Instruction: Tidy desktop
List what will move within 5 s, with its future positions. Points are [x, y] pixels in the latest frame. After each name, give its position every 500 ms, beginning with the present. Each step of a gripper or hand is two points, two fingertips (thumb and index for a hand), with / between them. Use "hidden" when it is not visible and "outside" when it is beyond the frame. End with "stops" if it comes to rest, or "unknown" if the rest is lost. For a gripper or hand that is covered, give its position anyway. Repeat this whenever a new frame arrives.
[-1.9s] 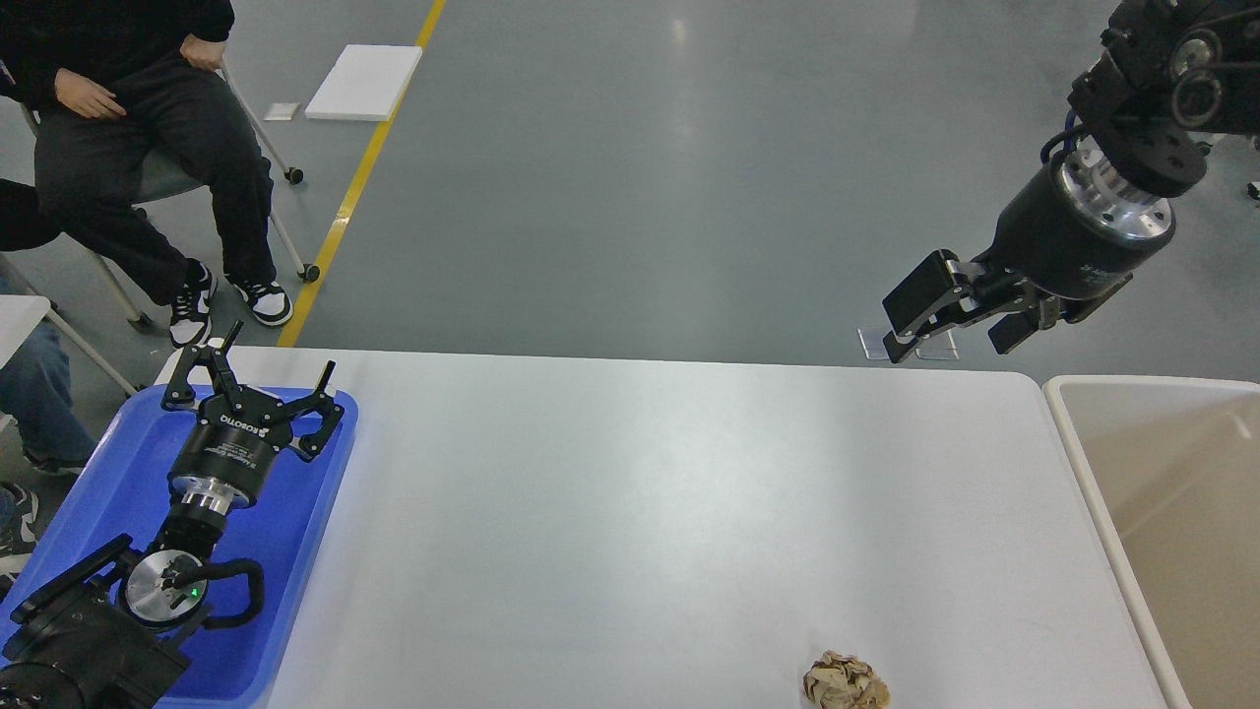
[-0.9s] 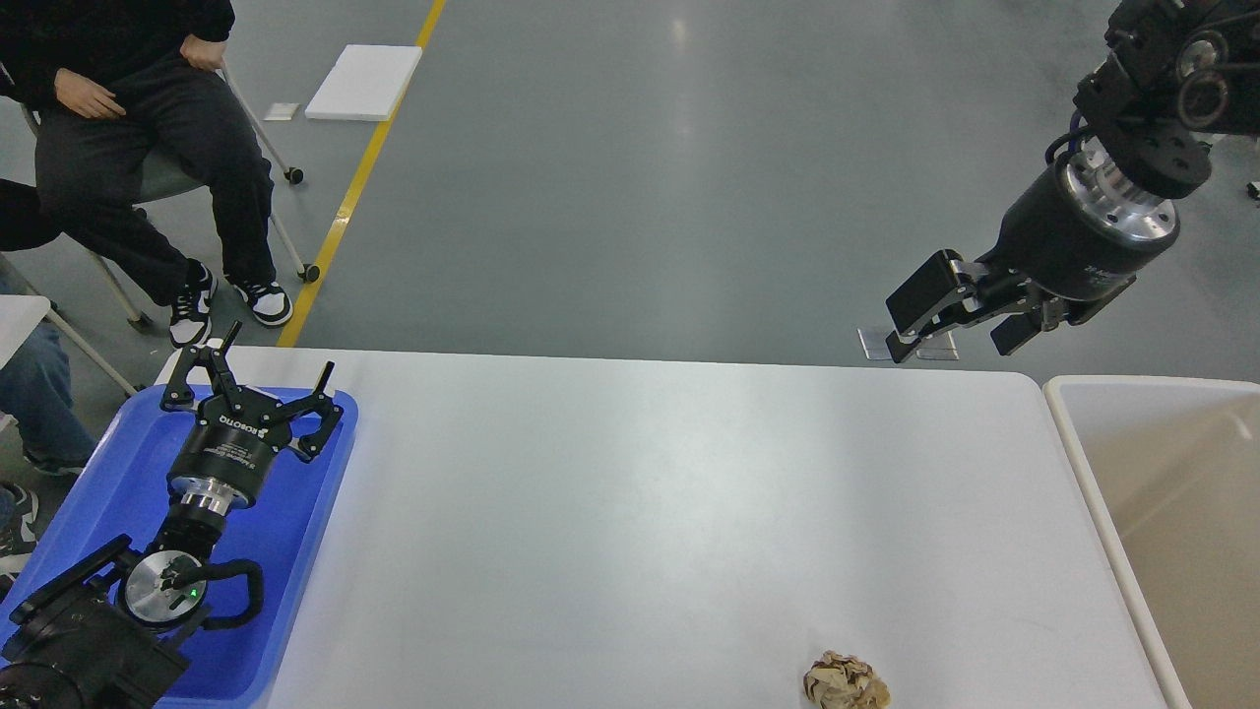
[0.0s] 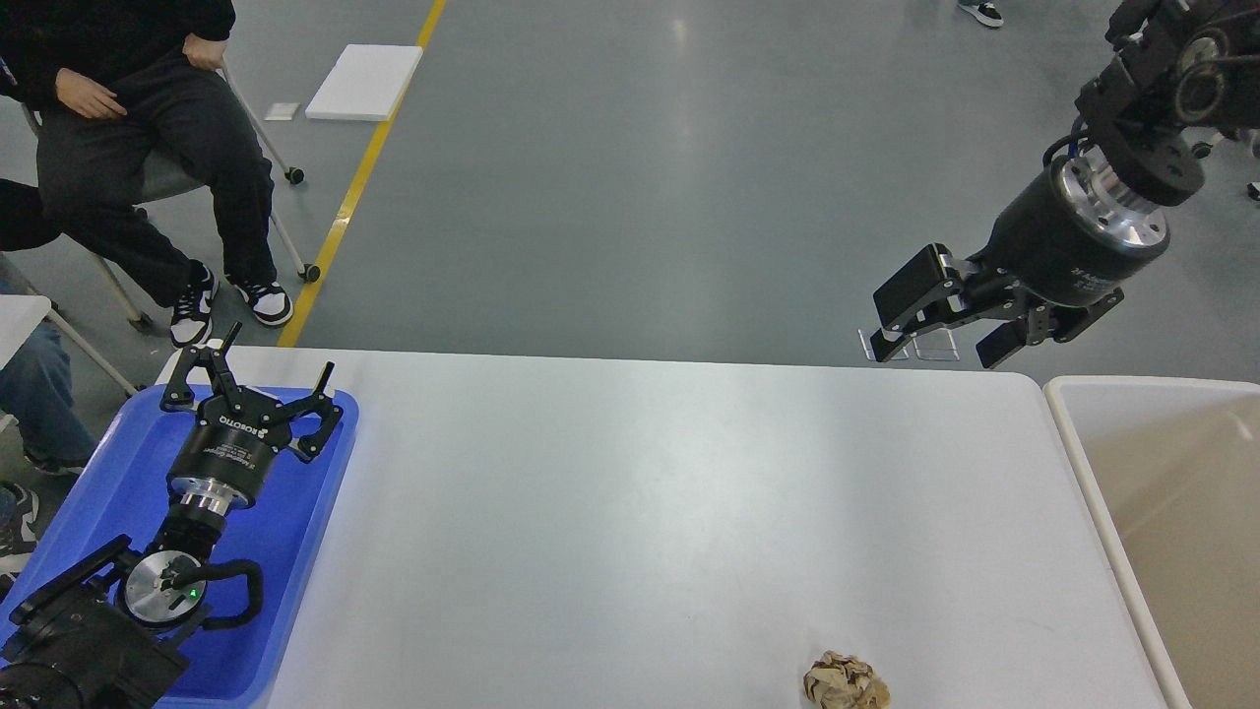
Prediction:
robot's right gripper: [861, 331]/[955, 340] [903, 437]/[994, 447] [931, 566]/[1021, 570] [855, 635]/[937, 632] [800, 643]/[877, 646] [810, 632]/[882, 633] [816, 675]/[886, 660] [795, 683]/[864, 667] [779, 689]/[844, 674] [782, 694]/[826, 684] [823, 684]/[823, 684]

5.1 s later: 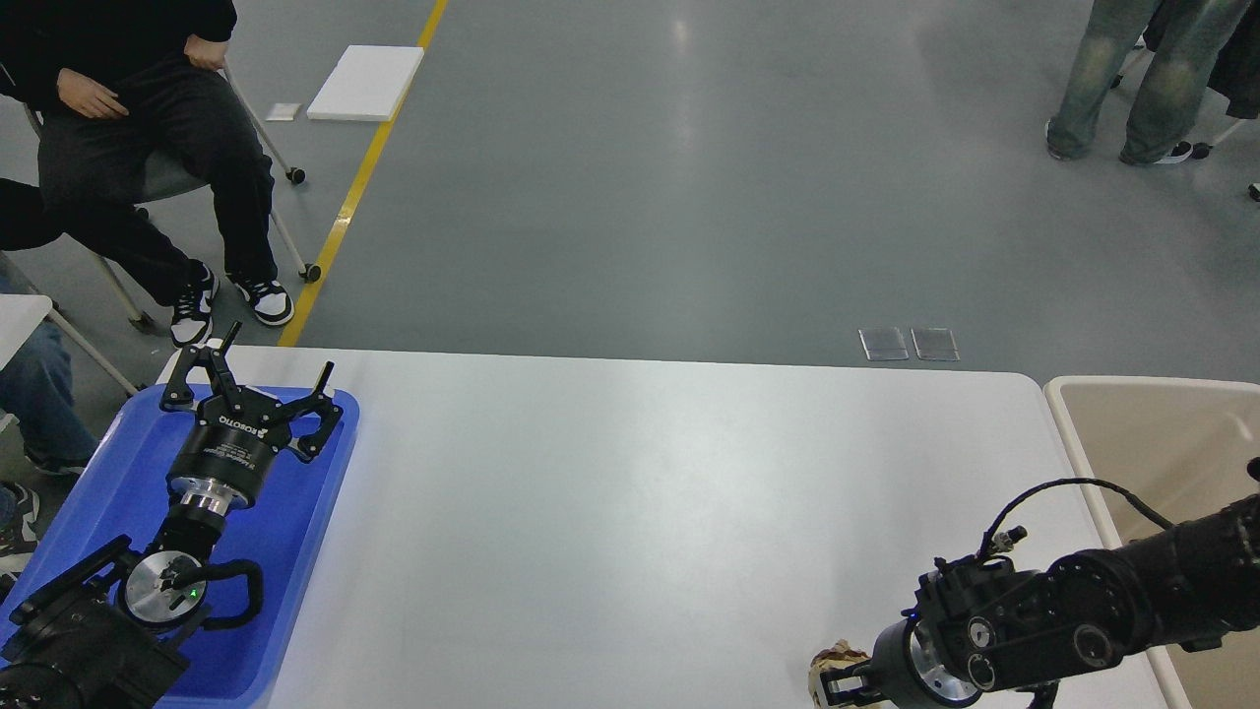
crumpled brown paper ball: [845, 678] [891, 614] [955, 506] [1005, 420] [1032, 356] [1148, 335] hidden hidden hidden hidden hidden
human hand on the left: [114, 95]/[126, 112] [112, 95]/[124, 112] [112, 95]/[124, 112] [112, 95]/[124, 112] [112, 95]/[124, 112] [112, 95]/[124, 112] [112, 96]/[124, 114] [112, 95]/[124, 112] [112, 97]/[123, 115] [105, 112]/[109, 132] [91, 149]/[73, 176]
robot's right gripper: [830, 683]/[830, 683] [863, 621]/[863, 621] [921, 528]/[921, 528] [972, 431]/[972, 431] [998, 356]/[998, 356] [1113, 337]/[1113, 337] outside outside outside outside outside

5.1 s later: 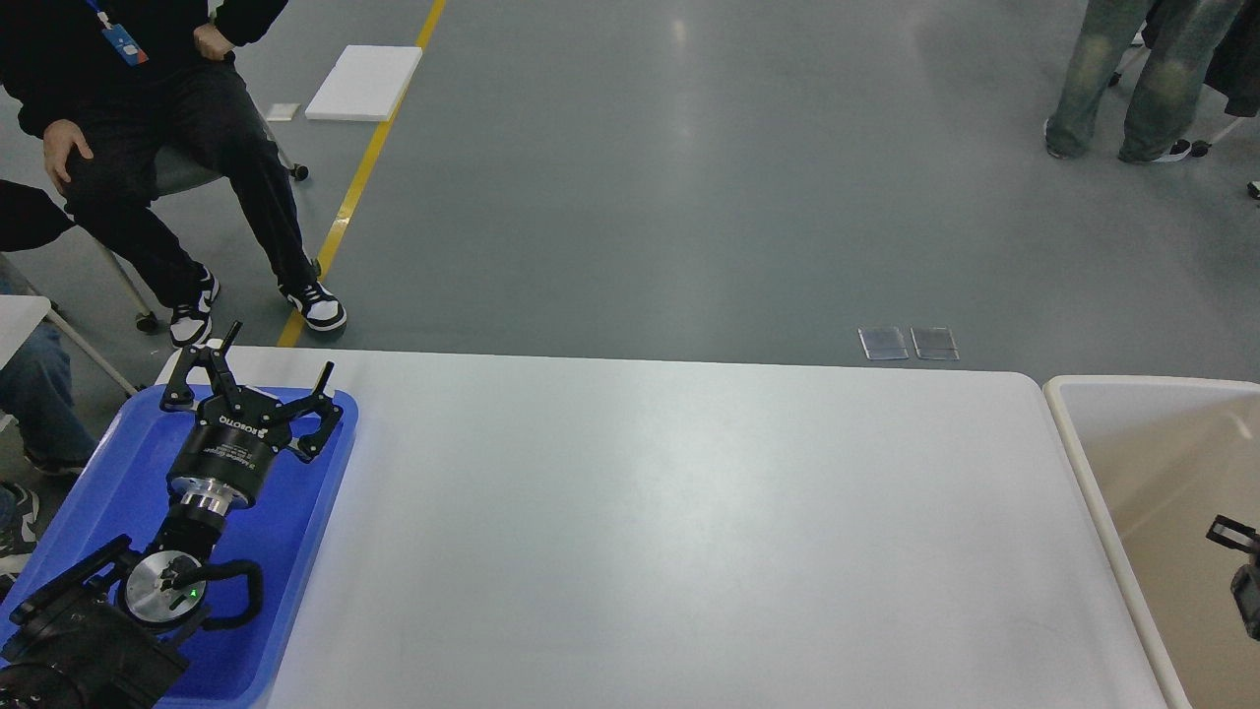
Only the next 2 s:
human hand on the left: [89, 156]/[67, 183] [97, 152]/[72, 183] [105, 139]/[74, 164] [129, 118]/[98, 134] [168, 104]/[141, 114]
human hand on the right: [197, 39]/[209, 57] [210, 38]/[224, 55] [242, 46]/[256, 64] [279, 58]/[294, 76] [307, 66]/[322, 85]
robot's right gripper: [1256, 521]/outside [1247, 490]/outside [1255, 447]/outside [1209, 384]/[1233, 458] [1114, 312]/[1081, 379]

